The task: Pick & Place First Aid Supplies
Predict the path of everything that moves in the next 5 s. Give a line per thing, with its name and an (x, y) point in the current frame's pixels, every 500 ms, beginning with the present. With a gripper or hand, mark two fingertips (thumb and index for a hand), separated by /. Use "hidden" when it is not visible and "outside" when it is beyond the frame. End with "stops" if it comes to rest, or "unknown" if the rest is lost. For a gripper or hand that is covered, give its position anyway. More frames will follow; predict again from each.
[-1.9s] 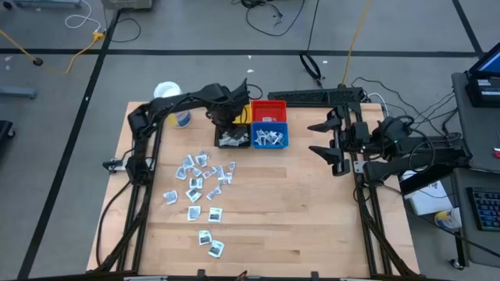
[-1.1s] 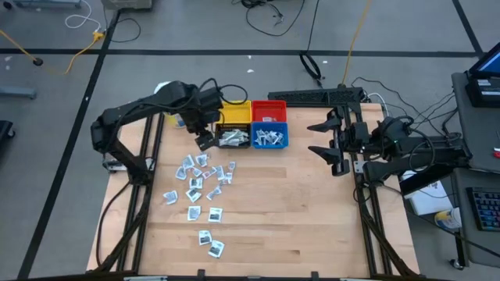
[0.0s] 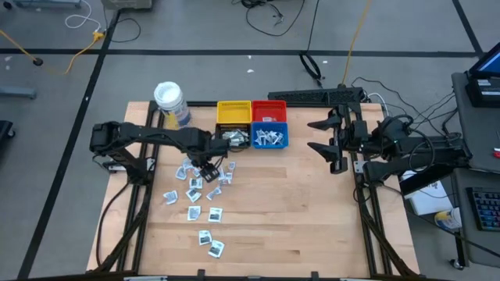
small white ointment packet: hidden hidden hidden hidden hidden hidden (256, 112) (263, 115) (275, 121) hidden hidden
robot's left gripper: (198, 163)/(205, 172) (202, 170)/(208, 179) (204, 178)/(204, 178) (216, 159)/(216, 159) (239, 124)/(239, 124) (253, 114)/(253, 114) (257, 115)/(257, 115) (243, 116)/(245, 121) (232, 121)/(235, 128) (233, 124)/(235, 130) (233, 125)/(235, 131)
robot's right gripper: (308, 141)/(308, 124) (308, 141)/(308, 124) (309, 140)/(309, 122) (292, 131)/(294, 117) (277, 121)/(279, 110) (251, 115)/(253, 104) (251, 114)/(251, 110) (261, 116)/(261, 116) (275, 123)/(275, 123) (269, 107)/(269, 107) (266, 112)/(266, 112)

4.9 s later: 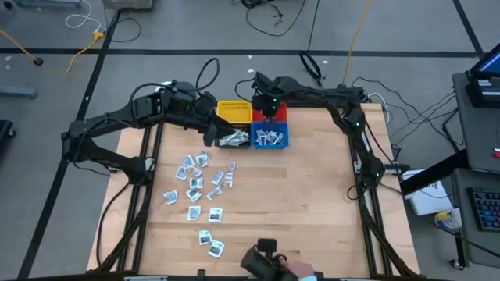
small white ointment packet: (214, 193) (214, 193) (214, 193) (214, 193) (214, 193) hidden hidden hidden hidden (223, 138) (243, 126)
robot's left gripper: (233, 125)/(235, 131) (233, 127)/(235, 132) (232, 128)/(234, 134) (214, 144)/(219, 149) (206, 167)/(213, 174) (206, 192)/(212, 199) (206, 193)/(212, 200) (209, 196)/(209, 197) (213, 177)/(213, 177) (224, 137)/(224, 137) (245, 123)/(245, 123)
robot's right gripper: (265, 111)/(265, 111) (265, 113)/(265, 106) (252, 108)/(254, 97) (258, 115)/(260, 103) (266, 115)/(266, 101) (269, 112)/(269, 97) (274, 111)/(273, 95) (275, 111)/(274, 94) (274, 112)/(272, 97) (272, 111)/(270, 98) (253, 116)/(251, 104)

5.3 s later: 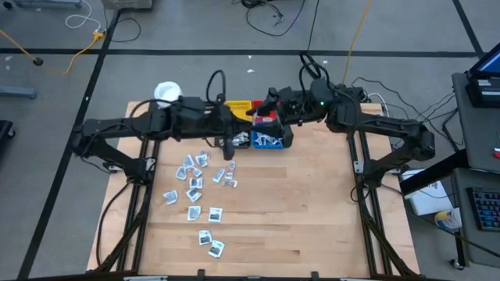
robot's left gripper: (255, 124)/(255, 124) (256, 124)/(256, 124) (248, 121)/(249, 125) (236, 125)/(239, 133) (236, 127)/(239, 135) (236, 127)/(239, 135) (236, 128)/(239, 136) (236, 128)/(239, 136) (237, 128)/(240, 137) (207, 146)/(210, 154) (190, 153)/(190, 163)
robot's right gripper: (250, 126)/(246, 113) (249, 122)/(248, 118) (254, 111)/(254, 111) (273, 107)/(273, 107) (271, 98)/(271, 98) (268, 111)/(268, 111) (266, 114)/(267, 108) (252, 111)/(254, 102) (250, 126)/(250, 115) (254, 134)/(254, 122) (254, 134)/(254, 122)

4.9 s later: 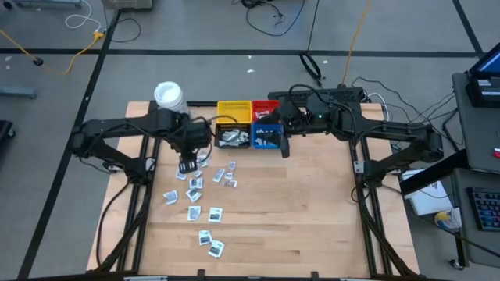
small white ointment packet: (196, 172) hidden hidden hidden hidden hidden (229, 119) (247, 111) (265, 114) (266, 120) (267, 127)
robot's left gripper: (190, 149)/(192, 159) (190, 163)/(188, 171) (196, 165)/(193, 174) (194, 170)/(192, 176) (201, 173)/(201, 173) (225, 147)/(225, 147) (229, 115)/(229, 115) (251, 109)/(251, 109) (267, 111)/(267, 111) (267, 115)/(267, 115) (244, 108)/(247, 115)
robot's right gripper: (254, 133)/(254, 121) (254, 136)/(254, 124) (254, 136)/(254, 123) (254, 136)/(254, 123) (254, 135)/(254, 122) (260, 131)/(260, 118) (261, 129)/(261, 117) (259, 127)/(260, 115) (259, 126)/(259, 117) (259, 124)/(259, 124) (266, 132)/(266, 132)

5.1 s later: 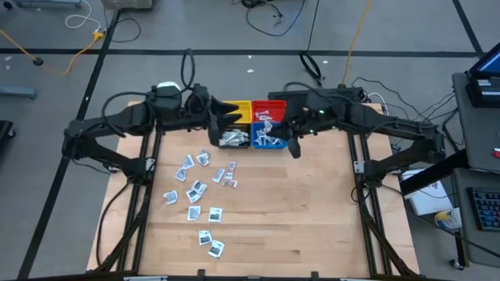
small white ointment packet: (267, 128) hidden hidden hidden hidden hidden hidden hidden hidden hidden (265, 117)
operator's hand: outside outside outside (296, 273)/(293, 263) (291, 274)/(291, 265) (285, 276)/(289, 266) outside outside outside outside outside
robot's left gripper: (240, 106)/(243, 114) (236, 109)/(239, 118) (237, 113)/(240, 122) (237, 116)/(239, 125) (237, 116)/(239, 125) (236, 118)/(238, 127) (236, 118)/(238, 127) (232, 127)/(236, 132) (206, 155)/(216, 156) (202, 163)/(213, 166) (212, 173)/(222, 175)
robot's right gripper: (266, 133)/(266, 133) (276, 135)/(276, 135) (274, 106)/(274, 106) (272, 106)/(272, 106) (269, 109)/(269, 107) (265, 110)/(268, 101) (250, 111)/(253, 100) (256, 128)/(257, 116) stops

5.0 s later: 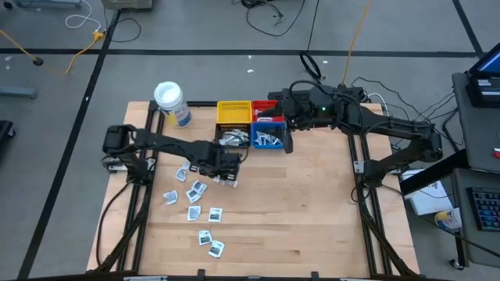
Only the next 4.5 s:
small white ointment packet: (219, 176) (219, 176) hidden hidden (235, 126) (243, 116) (253, 114) (256, 119) hidden hidden
robot's left gripper: (212, 173)/(222, 175) (215, 177)/(222, 179) (217, 174)/(217, 174) (228, 150)/(228, 150) (238, 128)/(238, 128) (246, 119)/(246, 119) (255, 118)/(255, 118) (251, 122)/(251, 125) (240, 128)/(241, 136) (239, 132)/(240, 141)
robot's right gripper: (257, 128)/(257, 115) (257, 129)/(257, 116) (257, 128)/(257, 114) (257, 124)/(258, 111) (257, 118)/(257, 104) (249, 117)/(249, 105) (248, 117)/(247, 111) (251, 120)/(251, 120) (261, 122)/(261, 122) (268, 101)/(268, 101)

